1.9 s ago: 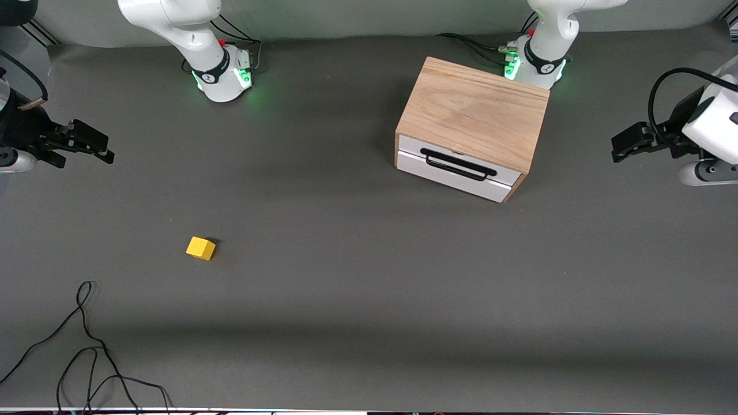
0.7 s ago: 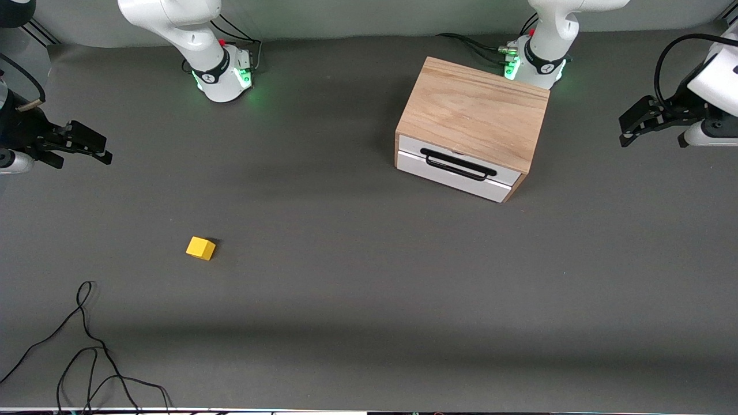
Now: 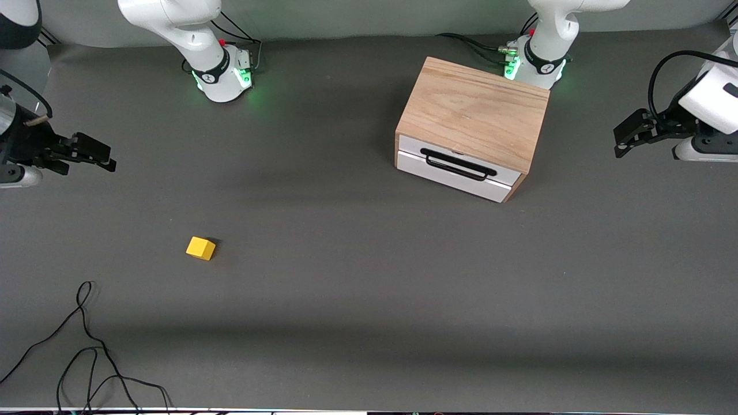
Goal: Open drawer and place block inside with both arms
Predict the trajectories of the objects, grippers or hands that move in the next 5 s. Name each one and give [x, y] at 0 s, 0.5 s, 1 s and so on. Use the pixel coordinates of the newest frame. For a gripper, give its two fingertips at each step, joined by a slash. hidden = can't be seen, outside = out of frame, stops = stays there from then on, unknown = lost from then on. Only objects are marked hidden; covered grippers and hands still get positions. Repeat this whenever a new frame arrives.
robot's left gripper: [619, 153]/[673, 155] [621, 152]/[675, 153] [623, 151]/[677, 152] [622, 150]/[676, 150] [621, 149]/[674, 150] [620, 149]/[673, 150] [620, 150]/[674, 151] [619, 149]/[673, 150] [611, 150]/[663, 149] [566, 164]/[608, 147] [485, 180]/[517, 154]
robot's right gripper: [70, 171]/[114, 168] [87, 195]/[127, 194] [108, 213]/[144, 216] [122, 221]/[156, 226] [120, 220]/[155, 226] [109, 222]/[144, 230] [98, 218]/[134, 228] [86, 214]/[123, 224] [84, 209]/[121, 220] [87, 210]/[124, 221] [100, 221]/[136, 231]

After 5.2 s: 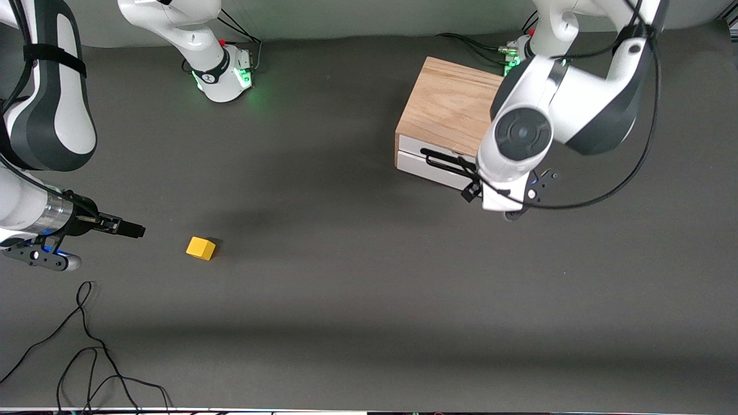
yellow block: [201, 248] [201, 248] [201, 248] [201, 248] [201, 248] [201, 248] [200, 248] [199, 249] [197, 252] [193, 255] [187, 257]
white-fronted drawer with black handle: [465, 145] [465, 145] [465, 145] [465, 145] [464, 146] [462, 154] [459, 161] stops
robot's left gripper: [475, 191]/[503, 163] [456, 202]/[476, 173] [452, 200]/[471, 173] [452, 197]/[471, 171] [449, 201]/[467, 175] [445, 212]/[466, 187] [440, 223]/[462, 199] [444, 226]/[467, 201] [449, 219]/[471, 194] [447, 221]/[468, 196] [443, 227]/[465, 202]
robot's right gripper: [107, 222]/[141, 232] [118, 227]/[152, 235] [136, 242]/[168, 250] [158, 246]/[188, 252] [180, 247]/[208, 252] [182, 246]/[210, 251] [185, 247]/[213, 251] [192, 249]/[208, 252] [190, 253]/[206, 256] [187, 255]/[204, 258] [181, 257]/[198, 260]

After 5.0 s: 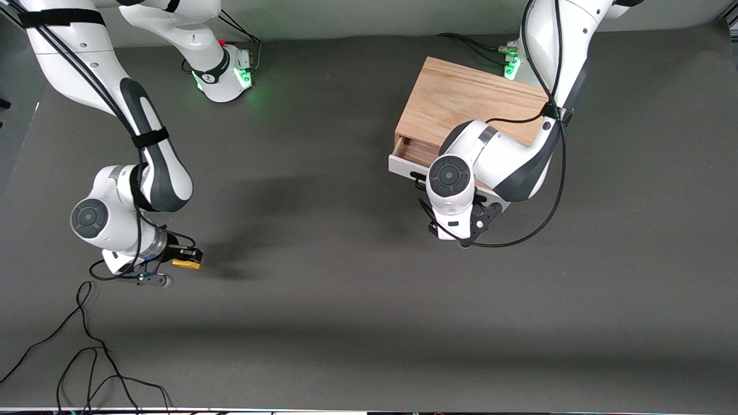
yellow block: [187, 257] [177, 265] [194, 261] [293, 217] [384, 169] [425, 150] [426, 158] [422, 164] stops
robot's left gripper: [443, 227]/[464, 203] [435, 242]/[458, 217] [446, 238]/[472, 211] [539, 190]/[584, 168] [629, 190]/[686, 187] [634, 188]/[690, 188] [621, 167]/[673, 166] [631, 166]/[682, 164] [628, 161]/[678, 160] [622, 158]/[673, 158] [620, 158]/[671, 158]
robot's right gripper: [180, 258]/[198, 260] [166, 267]/[185, 269] [183, 263]/[204, 264] [280, 222]/[301, 226] [384, 164]/[406, 167] [413, 159]/[433, 162] [413, 161]/[432, 164] [408, 167]/[428, 171] [407, 165]/[441, 171] [334, 169]/[373, 180] [167, 196]/[207, 205]

